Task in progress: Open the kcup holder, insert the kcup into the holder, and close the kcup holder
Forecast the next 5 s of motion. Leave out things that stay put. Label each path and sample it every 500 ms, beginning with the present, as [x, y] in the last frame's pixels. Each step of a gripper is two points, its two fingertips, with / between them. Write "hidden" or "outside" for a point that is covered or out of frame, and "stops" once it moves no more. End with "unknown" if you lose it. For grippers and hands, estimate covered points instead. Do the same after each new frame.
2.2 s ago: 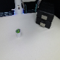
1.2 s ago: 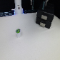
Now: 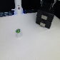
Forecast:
black K-cup holder drawer with silver handle: [45, 14] [45, 14] [45, 14] [45, 14] [45, 14] [45, 14] [45, 14] [45, 14] [45, 15] [45, 16] [45, 18]
robot gripper: [42, 7]/[50, 10] [42, 10]/[50, 13] [42, 12]/[49, 15] [42, 13]/[50, 16] [42, 13]/[49, 17] [41, 16]/[48, 19] [41, 18]/[48, 21] [41, 18]/[48, 20] [41, 18]/[47, 20] [41, 20]/[47, 22] [40, 23]/[46, 25]

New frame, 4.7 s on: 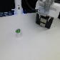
black K-cup holder drawer with silver handle: [45, 16] [44, 19] [44, 21] [44, 22] stops
robot gripper: [40, 21]/[46, 23] [39, 24]/[46, 26] [38, 27]/[45, 31] [36, 29]/[45, 33] [36, 28]/[45, 33] [33, 24]/[41, 32] [30, 21]/[35, 30] [26, 20]/[29, 29] [22, 21]/[24, 30] [19, 24]/[19, 33] [17, 27]/[16, 35]

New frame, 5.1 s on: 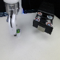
white K-cup with green lid: [18, 33] [18, 33] [18, 33] hidden hidden hidden hidden [20, 29] [23, 22] [27, 15] [32, 12]
robot gripper: [16, 27]/[15, 36] [17, 28]/[16, 37] [18, 29]/[18, 38] [19, 29]/[19, 38] [19, 30]/[19, 38] [19, 31]/[19, 37] [19, 30]/[19, 35] [19, 28]/[20, 32] [22, 20]/[23, 24] [26, 13]/[29, 16] [31, 10]/[34, 12]

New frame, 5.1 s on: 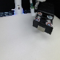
white K-cup with green lid: [33, 11] [36, 10] [37, 11] [38, 12] [40, 12] [42, 13] [42, 14] [43, 14] [44, 16] [45, 17] [45, 16]
robot gripper: [32, 9]/[36, 12] [35, 8]/[39, 11] [35, 9]/[39, 11] [36, 10]/[40, 12] [38, 10]/[43, 13] [40, 11]/[45, 13] [40, 12]/[45, 14] [41, 13]/[45, 15] [42, 14]/[47, 16] [43, 15]/[48, 17] [43, 14]/[48, 17]

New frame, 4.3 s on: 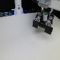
white K-cup with green lid: [45, 17] [45, 16] [45, 16] [45, 16] [44, 16] [43, 19] [44, 20] stops
robot gripper: [43, 15]/[48, 17] [43, 14]/[48, 17] [43, 14]/[47, 16] [42, 14]/[47, 16] [42, 14]/[47, 17] [41, 17]/[47, 19] [41, 17]/[48, 19] [40, 16]/[49, 18] [39, 15]/[50, 17] [37, 19]/[47, 22] [35, 23]/[46, 27]

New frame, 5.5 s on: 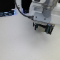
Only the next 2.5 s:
black K-cup holder drawer with silver handle: [44, 22] [44, 22] [44, 21] [44, 19] [45, 16] [45, 15]
robot gripper: [36, 30]/[47, 33] [36, 33]/[46, 33] [38, 31]/[47, 31] [42, 28]/[49, 28] [43, 24]/[50, 23] [43, 21]/[49, 20]

